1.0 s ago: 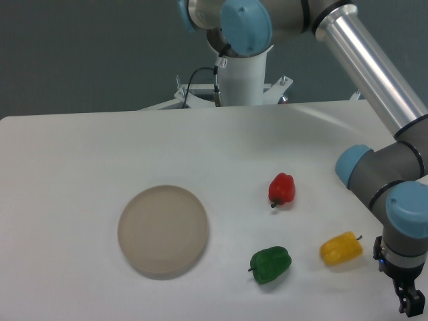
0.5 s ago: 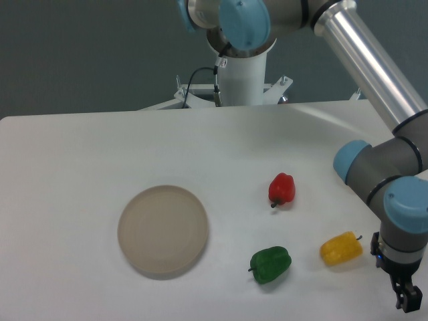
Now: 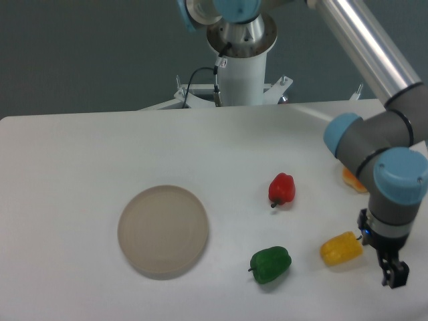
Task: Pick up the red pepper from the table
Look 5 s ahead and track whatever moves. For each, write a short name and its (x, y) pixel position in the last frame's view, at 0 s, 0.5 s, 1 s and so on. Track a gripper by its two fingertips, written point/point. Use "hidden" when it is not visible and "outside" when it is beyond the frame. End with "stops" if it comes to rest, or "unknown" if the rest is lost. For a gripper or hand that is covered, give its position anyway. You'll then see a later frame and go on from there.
red pepper: (282, 189) (282, 189) (282, 189) (282, 189) (282, 189) (282, 189) (282, 189) (282, 189) (282, 189) (282, 190) (291, 192)
gripper: (393, 284)/(372, 246) (368, 247)/(349, 212) (355, 207)/(335, 176) (337, 198)/(308, 174) (324, 183)/(292, 166) (310, 186)/(279, 169) (301, 189)/(271, 172) (298, 193)/(268, 176) (299, 196)/(270, 179) (292, 194)/(274, 183) (295, 194)/(282, 187)

